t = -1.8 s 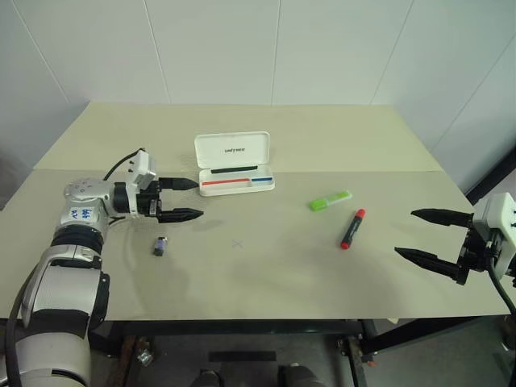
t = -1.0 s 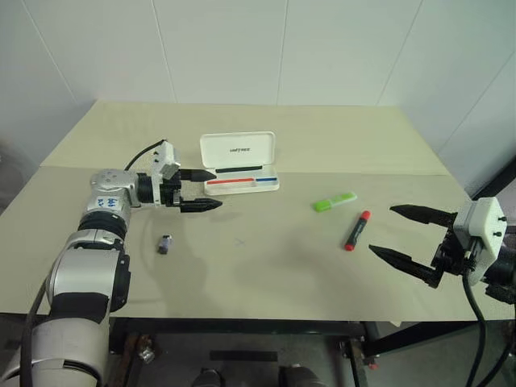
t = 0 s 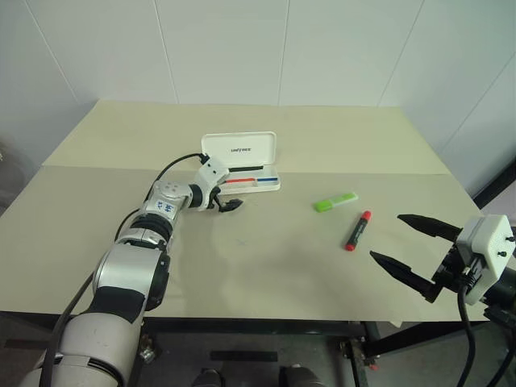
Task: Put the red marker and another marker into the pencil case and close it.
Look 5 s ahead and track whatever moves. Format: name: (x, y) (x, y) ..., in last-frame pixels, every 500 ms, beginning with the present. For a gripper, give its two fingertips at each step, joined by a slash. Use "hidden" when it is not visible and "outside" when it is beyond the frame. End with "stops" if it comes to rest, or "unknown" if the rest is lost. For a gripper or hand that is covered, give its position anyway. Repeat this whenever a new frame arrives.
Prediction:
white pencil case: (240, 164) (240, 164) (241, 166) (242, 167) (239, 168) (233, 159) (232, 160) (233, 161) (233, 161) (228, 158) (232, 162)
left gripper: (227, 181)/(244, 202) (225, 184)/(242, 203) (225, 188)/(243, 206) (227, 195)/(237, 203) (230, 199)/(233, 202) (236, 197)/(240, 200) (232, 183)/(243, 191) (227, 178)/(242, 190) (226, 186)/(239, 200) (227, 189)/(232, 195) (233, 193)/(237, 196)
right gripper: (397, 216)/(369, 252) (401, 213)/(373, 248) (406, 213)/(377, 247) (407, 212)/(379, 246) (410, 205)/(381, 240) (411, 202)/(382, 236) (410, 201)/(382, 235) (410, 203)/(382, 238) (409, 208)/(382, 242) stops

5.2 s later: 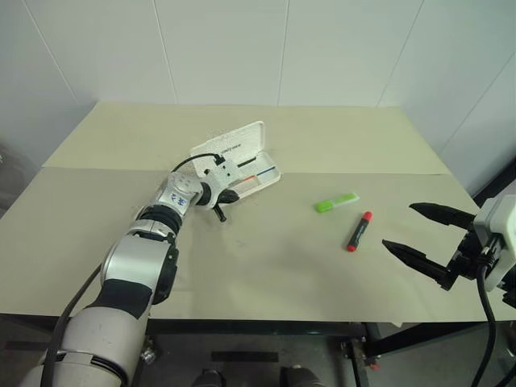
white pencil case: (235, 165) (264, 188) (264, 206) (261, 215) (259, 222) (258, 222) (258, 222) (257, 222) stops
red-capped black marker: (360, 231) (356, 231) (355, 230) (352, 229) (350, 228) stops
green highlighter: (337, 202) (334, 202) (332, 202) (330, 201) (327, 201) (327, 201) (327, 201) stops
small purple and black eraser: hidden hidden (162, 247) hidden hidden hidden (157, 249) (156, 249) stops
left gripper: (236, 195)/(239, 198) (248, 217)/(250, 222) (244, 236)/(244, 240) (244, 246)/(244, 250) (244, 253)/(244, 260) (249, 252)/(245, 281) (243, 231)/(239, 268) (232, 207)/(231, 243) (223, 197)/(224, 232) (220, 199)/(220, 234) (217, 200)/(217, 235)
right gripper: (409, 206)/(381, 240) (407, 210)/(385, 246) (416, 206)/(392, 243) (414, 206)/(390, 242) (410, 206)/(387, 243) (399, 205)/(379, 242) (392, 196)/(362, 222) (384, 205)/(349, 214) (370, 211)/(341, 213) (362, 218)/(338, 219) (352, 223)/(339, 223)

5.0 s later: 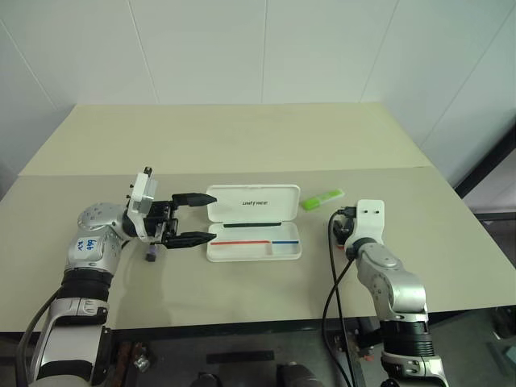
red-capped black marker: (346, 228) (342, 220) (316, 209) (279, 214) (251, 219) (249, 227) (248, 234) (251, 235) (251, 235) (251, 235) (247, 235)
small purple and black eraser: (152, 252) (151, 252) (149, 253) (149, 254) (148, 254) (146, 255) (145, 255) (148, 254) (148, 254) (148, 254) (142, 257)
left gripper: (217, 200)/(217, 235) (215, 199)/(216, 236) (209, 198)/(210, 234) (195, 202)/(198, 237) (182, 205)/(185, 239) (178, 207)/(182, 241) (174, 208)/(178, 244) (185, 210)/(187, 247) (204, 202)/(206, 239) (218, 196)/(218, 232) (219, 197)/(219, 234)
right gripper: (352, 223)/(338, 223) (343, 213)/(336, 216) (310, 199)/(304, 205) (271, 206)/(267, 213) (242, 211)/(240, 221) (244, 207)/(241, 231) (246, 202)/(242, 241) (294, 200)/(282, 235) (341, 187)/(316, 201) (363, 180)/(332, 177) (348, 187)/(320, 177)

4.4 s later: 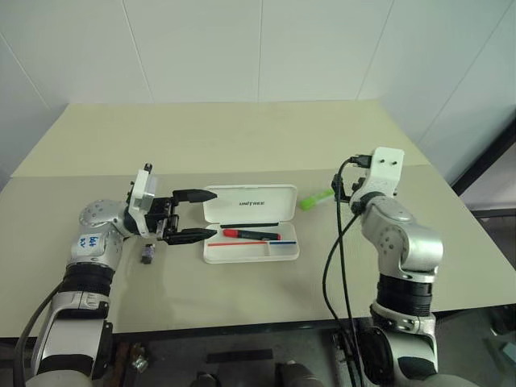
white pencil case: (251, 224) (246, 224) stops
red-capped black marker: (252, 235) (247, 235) (243, 235) stops
green highlighter: (319, 200) (315, 198) (310, 197) (307, 196) (307, 196) (308, 196) (311, 196) (314, 197) (318, 198) (346, 178) (317, 149)
small purple and black eraser: (148, 254) (143, 256) (137, 259) stops
left gripper: (218, 196)/(218, 231) (219, 197)/(219, 234) (221, 198)/(220, 236) (222, 199)/(220, 237) (221, 201)/(220, 238) stops
right gripper: (365, 179)/(334, 177) (350, 186)/(321, 177) (334, 193)/(309, 177) (325, 199)/(302, 181) (322, 203)/(303, 185) (318, 203)/(305, 188) (317, 201)/(308, 191) (319, 200)/(311, 192) (323, 199)/(315, 193) (350, 174)/(340, 173) (318, 139)/(309, 144)

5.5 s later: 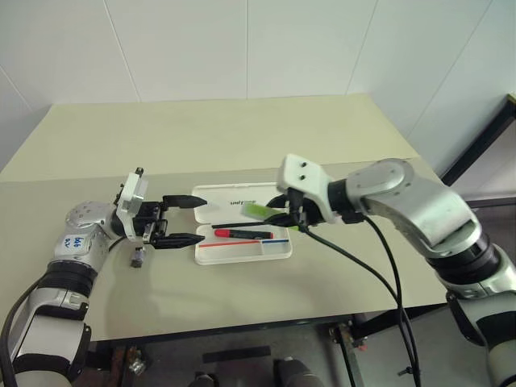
white pencil case: (242, 224) (245, 223) (246, 223) (246, 223) (246, 223) (247, 223) (248, 223) (249, 223) (254, 222) (261, 221) (261, 221)
red-capped black marker: (244, 235) (245, 233) (246, 233) (246, 233) (247, 233) (248, 233) (248, 233) (250, 233) (255, 233) (261, 232) (261, 233)
green highlighter: (274, 217) (244, 234) (234, 243) (234, 247) (236, 249) (237, 249) (238, 249) (240, 249) (243, 249) (249, 248) (250, 249)
small purple and black eraser: (138, 257) (141, 255) (143, 254) (143, 254) (143, 253) (144, 253) (145, 253) (147, 253) (151, 250) (157, 242) (184, 213)
left gripper: (207, 202)/(206, 237) (193, 216)/(191, 251) (184, 223)/(181, 259) (186, 222)/(183, 258) (187, 218)/(185, 255) (171, 215)/(183, 243) (144, 222)/(171, 236) (131, 242)/(162, 248) (136, 247)/(159, 249) (151, 241)/(162, 244) (185, 212)/(190, 217)
right gripper: (267, 205)/(264, 221) (237, 227)/(234, 240) (228, 239)/(226, 250) (229, 240)/(227, 255) (223, 223)/(223, 254) (260, 215)/(254, 250) (297, 213)/(286, 246) (308, 210)/(295, 240) (310, 207)/(297, 237) (316, 205)/(303, 235) (332, 204)/(319, 236)

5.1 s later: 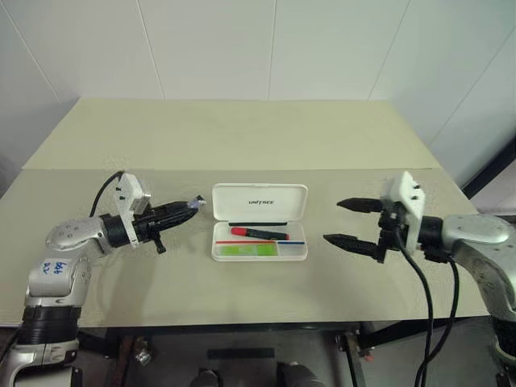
small purple and black eraser: (193, 205) (250, 238) (281, 247) (294, 245) stops
left gripper: (193, 204)/(198, 210) (246, 235)/(248, 244) (280, 244)/(282, 253) (292, 239)/(294, 250) (283, 228)/(285, 247) (256, 206)/(258, 231) (228, 183)/(232, 215) (218, 177)/(222, 197) (211, 173)/(214, 180) (221, 182)/(223, 185) (235, 190)/(237, 194)
right gripper: (336, 204)/(323, 236) (351, 201)/(336, 240) (361, 207)/(343, 245) (363, 207)/(343, 242) (364, 208)/(344, 244) (362, 210)/(344, 249) (360, 213)/(345, 254) (363, 204)/(349, 245) (368, 202)/(353, 242) (376, 201)/(364, 241) (385, 202)/(379, 241)

